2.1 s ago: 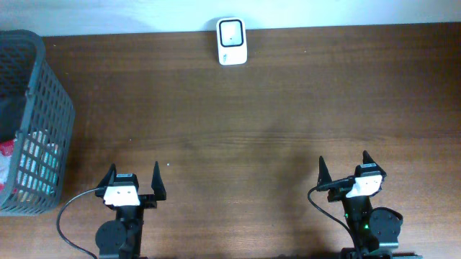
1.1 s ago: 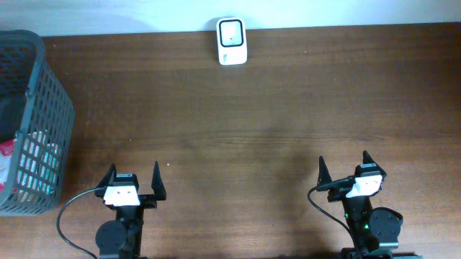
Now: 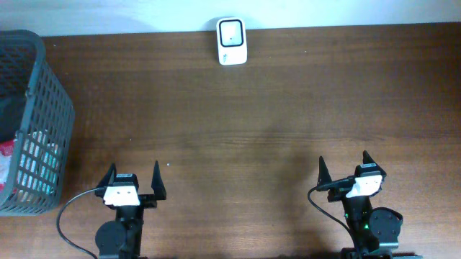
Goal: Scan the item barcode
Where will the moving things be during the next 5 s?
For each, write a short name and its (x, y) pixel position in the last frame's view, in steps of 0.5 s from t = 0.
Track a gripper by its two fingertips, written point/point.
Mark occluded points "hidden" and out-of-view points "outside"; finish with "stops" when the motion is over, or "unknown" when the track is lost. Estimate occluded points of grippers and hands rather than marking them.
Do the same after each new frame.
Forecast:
robot's left gripper: (116, 165)/(155, 163) (100, 155)/(152, 164) (123, 95)/(168, 114) (135, 81)/(174, 95) (114, 86)/(156, 92) (79, 70)/(125, 65) outside outside/(2, 90) outside/(21, 134) (15, 158)/(15, 158) outside

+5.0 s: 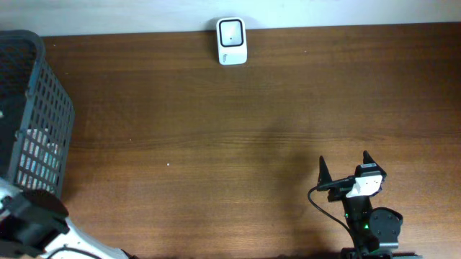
red and purple packet: hidden (61, 23) (175, 73) (243, 106) (241, 115) stops
white tube with gold cap: (31, 166) (31, 166) (31, 166) (31, 166) (31, 166) (31, 166) (31, 166) (30, 166) (27, 165) hidden (194, 82)
robot's left gripper: outside (38, 2)/(38, 2) (224, 58)/(224, 58) (247, 106)/(251, 110) (240, 83)/(267, 105) (169, 32)/(215, 49) outside/(4, 64) (5, 182)/(35, 160) (27, 181)/(41, 171) outside (89, 33)/(89, 33)

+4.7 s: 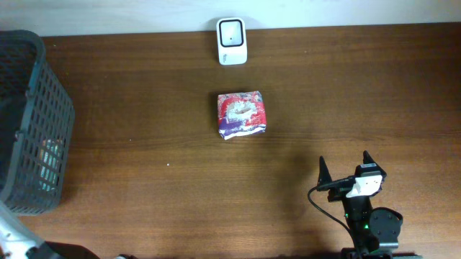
white tube with gold cap: hidden (194, 82) (207, 115) stops
mint green wipes packet: (47, 168) (47, 168) (47, 168) (47, 168) (47, 168) hidden hidden hidden hidden hidden (178, 114)
small orange packet: (50, 151) (50, 151) (50, 151) (50, 151) (50, 151) (46, 150) (40, 149) (35, 147) stops
robot's left gripper: outside (186, 76)/(186, 76) (191, 113)/(212, 109) (13, 64)/(52, 37) outside/(11, 68) outside/(27, 142) (21, 188)/(41, 164) (34, 160)/(35, 159) (14, 34)/(14, 33) (166, 103)/(167, 103) (149, 88)/(167, 82)

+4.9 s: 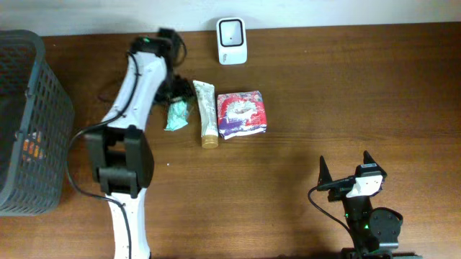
small orange packet: (32, 147) (32, 147) (32, 147) (32, 147) (32, 147) hidden hidden hidden hidden (167, 104) (167, 104)
robot's left gripper: (153, 114)/(184, 104) (170, 105)/(170, 105) (190, 119)/(196, 119) (177, 123)/(190, 121) outside/(10, 28) (24, 138)/(53, 126) (30, 137)/(30, 137) (145, 44)/(145, 44) (147, 90)/(173, 90) (76, 70)/(76, 70) (53, 74)/(55, 74)

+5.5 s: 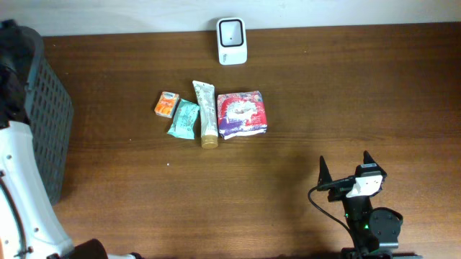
small teal tissue pack: hidden hidden hidden hidden hidden (125, 47) (141, 91) (156, 134) stops
robot's left gripper: outside/(20, 30) outside/(10, 146) outside/(15, 184) outside outside (126, 71)/(126, 71) (150, 139)/(173, 129) (110, 72)/(148, 59) (82, 67)/(122, 54) stops
robot's right gripper: (324, 157)/(361, 152) (324, 157)/(361, 152) (324, 157)/(361, 152) (324, 157)/(361, 152) (324, 157)/(361, 152) (324, 157)/(361, 152) (324, 157)/(361, 152) (324, 157)/(361, 152) (301, 176)/(336, 149) (309, 76)/(344, 61) (263, 107)/(279, 112)

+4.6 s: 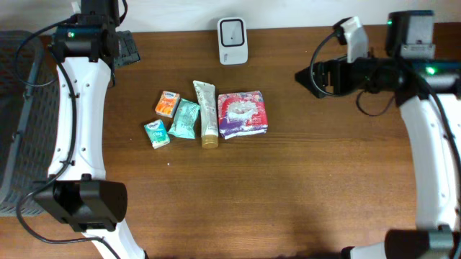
red and purple packet: (241, 115) (240, 115) (297, 110) (305, 113) (292, 117) (288, 118) (281, 121) (274, 125) (259, 70) (243, 23) (348, 58)
robot's right gripper: (296, 75)/(323, 65) (261, 113)/(275, 117) (290, 100)/(290, 100) (304, 113)/(317, 110) (312, 80)/(345, 81) (294, 101)/(306, 102) (336, 92)/(337, 92) (254, 83)/(289, 81) (279, 120)/(279, 120) (251, 31)/(251, 31) (363, 52)/(363, 52)

